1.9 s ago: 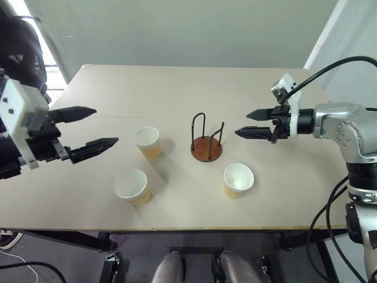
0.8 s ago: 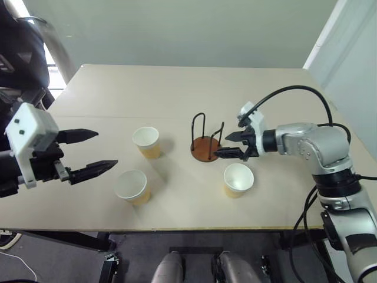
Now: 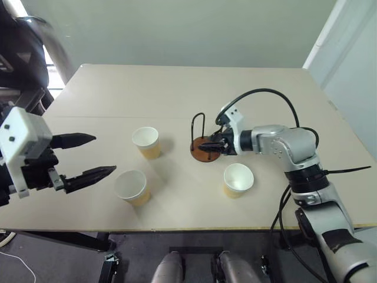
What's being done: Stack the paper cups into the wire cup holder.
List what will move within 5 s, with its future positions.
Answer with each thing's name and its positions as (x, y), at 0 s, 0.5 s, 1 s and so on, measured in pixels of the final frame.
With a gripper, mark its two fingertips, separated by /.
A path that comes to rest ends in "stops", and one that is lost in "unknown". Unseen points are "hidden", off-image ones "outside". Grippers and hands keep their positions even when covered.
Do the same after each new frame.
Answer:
wire cup holder with wooden base: (207, 140) (207, 142) (196, 166) (191, 177) (188, 182) stops
yellow and white paper cup: (238, 180) (238, 180) (238, 180) (238, 180) (238, 180) (238, 180) (238, 180) (238, 180) (238, 180) (243, 180) (241, 167)
left gripper: (96, 138)/(117, 167) (94, 139)/(115, 168) (99, 138)/(118, 167) (102, 136)/(120, 166) (103, 134)/(121, 163) (105, 130)/(123, 159) (135, 159)/(133, 200) (155, 162)/(150, 203) (147, 159)/(144, 202) (142, 160)/(141, 202) (134, 154)/(134, 196)
right gripper: (204, 140)/(198, 147) (204, 138)/(202, 141) (197, 165)/(196, 168) (193, 178)/(193, 181) (193, 172)/(195, 190) (210, 157)/(220, 189) (256, 162)/(273, 196) (244, 172)/(259, 205) (239, 176)/(254, 207) (244, 183)/(249, 198) (250, 169)/(246, 180)

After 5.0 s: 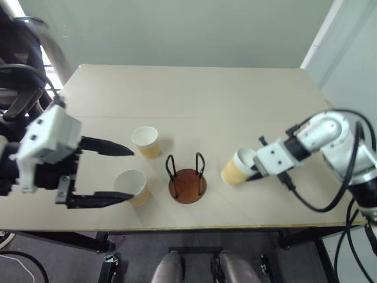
wire cup holder with wooden base: (187, 180) (184, 182) (184, 182) (183, 182) (182, 182) (181, 183) stops
yellow and white paper cup: (241, 167) (210, 113) (196, 141) (190, 148) (184, 154) (181, 160) (178, 169) (176, 179) stops
left gripper: (134, 154)/(134, 196) (101, 160)/(109, 198) (104, 161)/(114, 202) (101, 161)/(113, 202) (98, 161)/(112, 203) (100, 164)/(112, 205) (117, 178)/(119, 218) (134, 192)/(126, 231) (137, 191)/(129, 221) (134, 191)/(131, 209) (131, 192)/(134, 200)
right gripper: (250, 169)/(246, 180) (224, 116)/(217, 131) (208, 143)/(205, 157) (202, 148)/(200, 162) (196, 153)/(194, 167) (197, 150)/(196, 166) (217, 121)/(221, 146) (238, 92)/(245, 127) (256, 89)/(263, 130) (273, 104)/(282, 149) (286, 116)/(297, 164)

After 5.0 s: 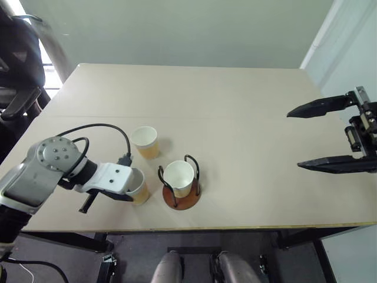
wire cup holder with wooden base: (180, 186) (183, 185) (184, 187) (188, 188) stops
yellow and white paper cup: (178, 179) (182, 178) (183, 180) (185, 181) (186, 182) stops
yellow and white paper cup: (132, 186) (137, 120) (175, 132) (183, 154) (185, 159) (187, 174) (187, 178) stops
yellow and white paper cup: (145, 143) (149, 143) (150, 143) (153, 143) (153, 143) (153, 143) (152, 144) (153, 144) (152, 143) (177, 96) (188, 138)
left gripper: (131, 192)/(134, 200) (130, 122)/(143, 137) (168, 133)/(174, 150) (176, 157)/(178, 171) (177, 162)/(178, 175) (190, 161)/(168, 182) (162, 141)/(147, 163) (153, 138)/(145, 155) (150, 143)/(149, 152) (166, 97)/(173, 111) (177, 137)/(180, 152)
right gripper: (286, 116)/(297, 164) (293, 113)/(301, 162) (299, 114)/(302, 163) (300, 118)/(301, 167) (301, 120)/(300, 168) (301, 120)/(300, 169) (299, 119)/(297, 166) (297, 117)/(296, 163) (298, 116)/(297, 163) (310, 112)/(309, 161) (322, 110)/(320, 162)

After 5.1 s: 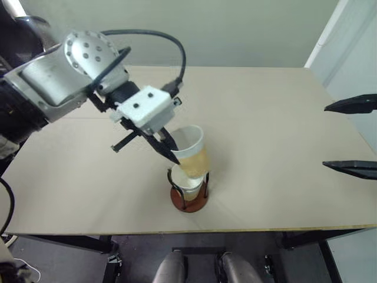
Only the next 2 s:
yellow and white paper cup: (188, 182) (188, 182) (188, 183) (185, 183) (181, 185)
yellow and white paper cup: (189, 178) (189, 178) (188, 179) (185, 180) (180, 181)
yellow and white paper cup: (189, 152) (184, 160) (184, 164) (183, 172) (180, 177)
left gripper: (178, 150)/(180, 165) (174, 160)/(174, 171) (177, 148)/(174, 164) (185, 115)/(176, 143) (153, 79)/(157, 111)
right gripper: (324, 110)/(322, 163) (318, 124)/(319, 180) (315, 120)/(314, 173) (311, 115)/(307, 161) (318, 108)/(305, 139)

